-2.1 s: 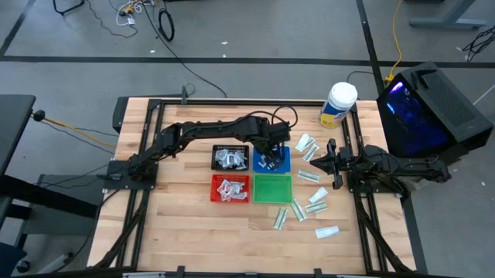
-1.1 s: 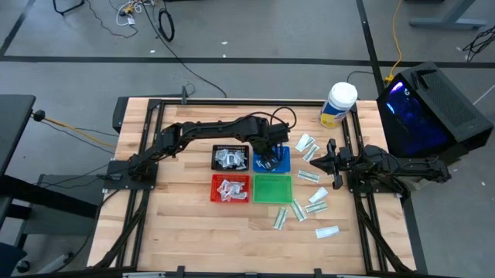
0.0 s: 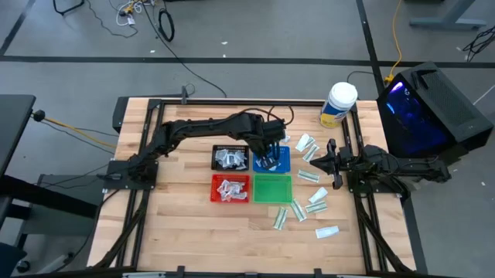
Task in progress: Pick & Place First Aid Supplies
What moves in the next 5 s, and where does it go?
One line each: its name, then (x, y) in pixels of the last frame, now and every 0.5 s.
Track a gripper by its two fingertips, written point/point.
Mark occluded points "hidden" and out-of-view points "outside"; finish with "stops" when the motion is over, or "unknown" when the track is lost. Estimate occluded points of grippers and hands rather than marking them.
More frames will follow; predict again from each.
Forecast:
robot's left gripper: (265, 153)/(265, 153) (260, 152)/(260, 152) (251, 153)/(251, 153) (235, 161)/(235, 161) (221, 182)/(221, 182) (211, 188)/(211, 188) (207, 182)/(207, 182) (202, 178)/(202, 178) stops

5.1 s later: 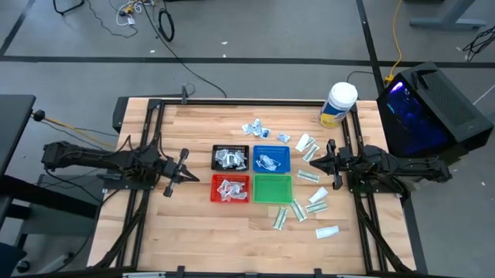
robot's left gripper: (199, 180)/(199, 180) (197, 179)/(197, 179) (196, 176)/(196, 176) (195, 172)/(195, 172) (193, 170)/(193, 170) stops
robot's right gripper: (310, 164)/(310, 163) (310, 164)/(310, 163) (310, 164)/(310, 163) (310, 164)/(310, 163) (310, 164)/(310, 163) (310, 164)/(310, 163) (310, 164)/(310, 163) (310, 164)/(310, 163) (311, 164)/(311, 163) (321, 155)/(321, 154) (348, 132)/(347, 131)

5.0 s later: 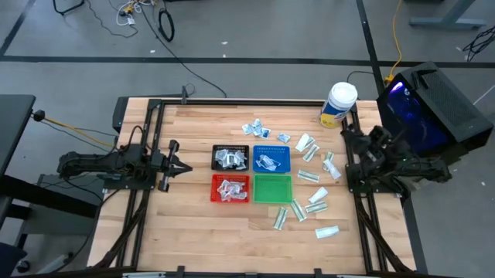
robot's right gripper: (348, 132)/(347, 131) (358, 114)/(358, 113) (329, 112)/(329, 111) (310, 105)/(310, 104) (298, 92)/(298, 92) (286, 94)/(287, 93) (279, 95)/(280, 95) (290, 104)/(290, 103) (290, 107)/(291, 106) (276, 102)/(277, 101) (260, 115)/(260, 115)

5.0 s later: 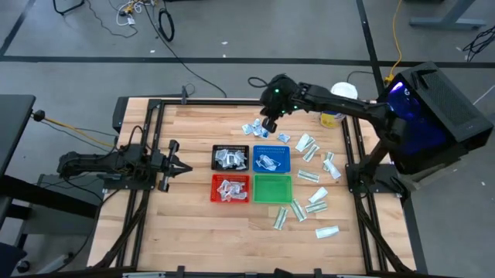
robot's right gripper: (260, 115)/(260, 115) (250, 127)/(254, 121) (247, 112)/(253, 104) (244, 120)/(249, 113) (246, 117)/(253, 111) (245, 123)/(251, 117) (253, 129)/(259, 122) (251, 128)/(256, 121) (248, 128)/(253, 120) (250, 121)/(256, 114) (246, 119)/(252, 112)

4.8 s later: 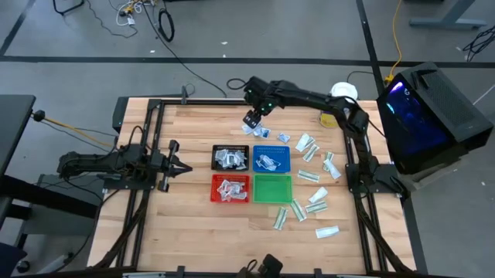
robot's right gripper: (250, 119)/(256, 112) (248, 129)/(252, 120) (247, 129)/(251, 121) (256, 128)/(260, 121) (259, 132)/(263, 124) (260, 138)/(263, 130) (259, 137)/(262, 129) (258, 136)/(262, 128) stops

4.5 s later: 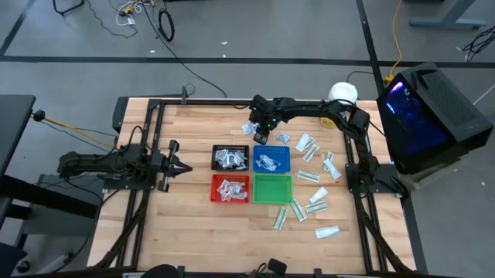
small blue-and-white wipe packet: hidden hidden hidden hidden hidden hidden (264, 128) (264, 136) (264, 146) (265, 155) (265, 159)
robot's right gripper: (258, 133)/(261, 128) (258, 133)/(261, 126) (258, 133)/(261, 128) (260, 130)/(262, 128) (262, 128)/(262, 127) (261, 122)/(261, 122) (261, 123)/(261, 123) (265, 139)/(265, 139) (263, 153)/(263, 153) (269, 161)/(269, 161) (273, 162)/(273, 162)

